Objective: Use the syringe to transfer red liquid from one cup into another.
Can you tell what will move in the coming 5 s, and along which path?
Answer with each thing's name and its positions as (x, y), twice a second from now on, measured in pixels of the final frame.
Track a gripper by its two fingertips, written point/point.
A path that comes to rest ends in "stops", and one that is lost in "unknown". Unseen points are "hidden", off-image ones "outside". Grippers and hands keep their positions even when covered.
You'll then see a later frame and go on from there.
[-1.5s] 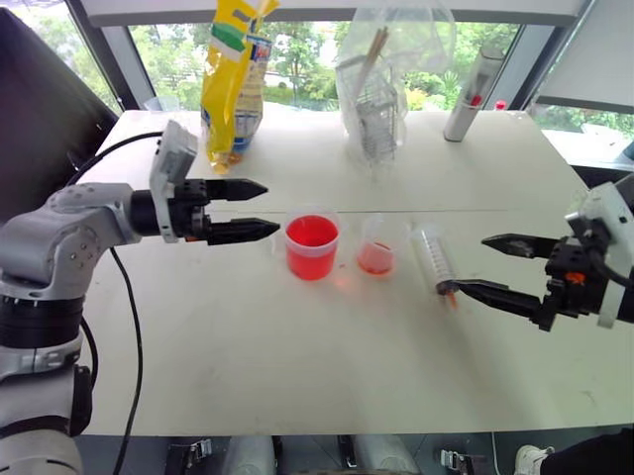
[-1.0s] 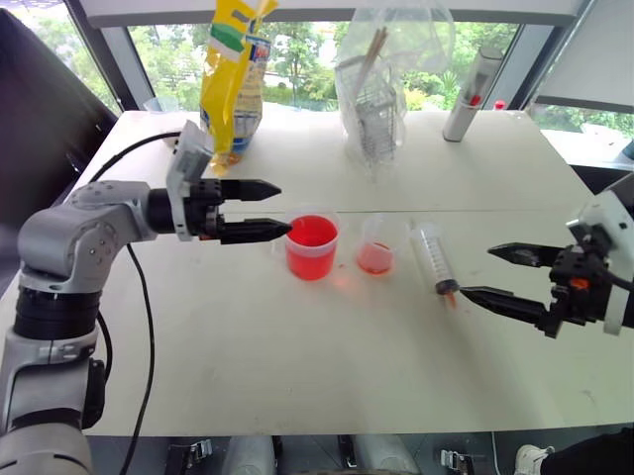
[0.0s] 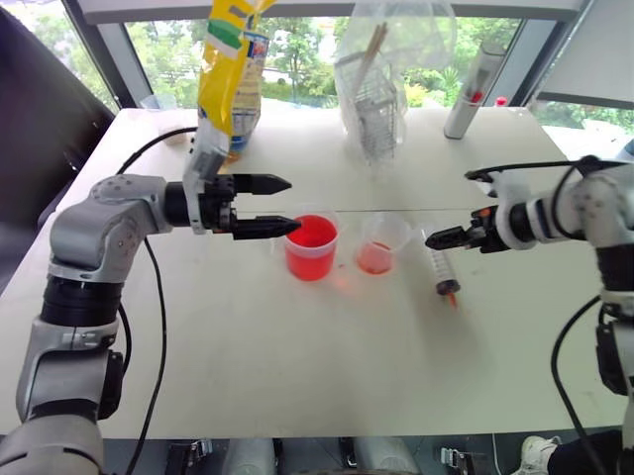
clear syringe with orange tip: (436, 257) (439, 259) (443, 260) (386, 200) (311, 131) (309, 175) (304, 185) stops
left gripper: (292, 185)/(302, 225) (287, 183)/(299, 222) (282, 181)/(296, 220) (281, 146)/(294, 184) (282, 110)/(292, 150) (289, 107)/(304, 148) (310, 103)/(326, 145) (314, 122)/(318, 134) (314, 127)/(316, 134) (315, 122)/(317, 128) (314, 118)/(316, 124)
right gripper: (432, 237)/(424, 244) (430, 239)/(421, 252) (428, 242)/(419, 259) (383, 184)/(363, 196) (319, 114)/(286, 128) (317, 159)/(287, 175) (313, 170)/(283, 185) (312, 172)/(282, 187) stops

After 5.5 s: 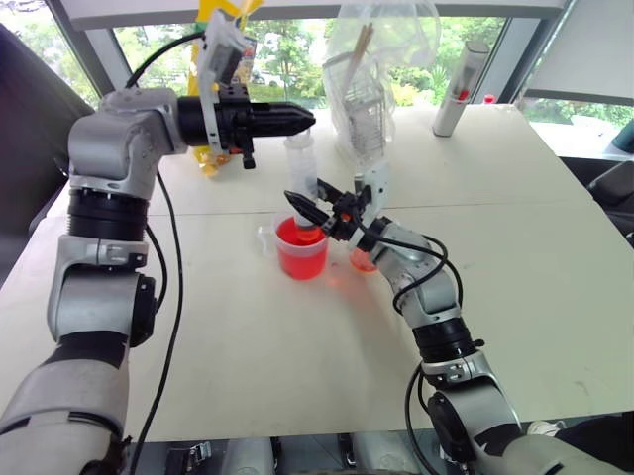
clear syringe with orange tip: (303, 183) (303, 180) (300, 176) (323, 164) (387, 158) (399, 161) (397, 164) (394, 170) (390, 177) (388, 183) (399, 161)
left gripper: (314, 116)/(316, 122) (312, 104)/(317, 117) (290, 74)/(310, 115) (274, 79)/(293, 118) (344, 86)/(358, 126) (396, 69)/(413, 107) (422, 97)/(424, 103) (419, 106)/(421, 112) (414, 119)/(416, 126) (411, 126)/(413, 133) (373, 95)/(391, 125)
right gripper: (312, 177)/(284, 191) (312, 173)/(284, 189) (309, 165)/(280, 183) (332, 154)/(301, 168) (397, 152)/(364, 163) (409, 156)/(375, 167) (406, 159)/(372, 171) (404, 162)/(371, 174) (401, 165)/(368, 177) (398, 168)/(366, 181) (410, 145)/(374, 158)

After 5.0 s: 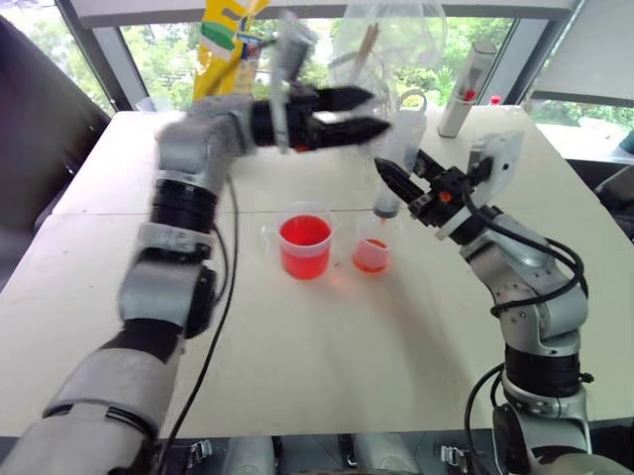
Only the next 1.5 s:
clear syringe with orange tip: (399, 161) (414, 151) (439, 181) (448, 252)
left gripper: (373, 95)/(391, 125) (306, 126)/(323, 155) (304, 157)/(319, 190) (303, 165)/(320, 198)
right gripper: (410, 145)/(374, 158) (417, 137)/(391, 146) (429, 165)/(417, 172) (436, 233)/(424, 242)

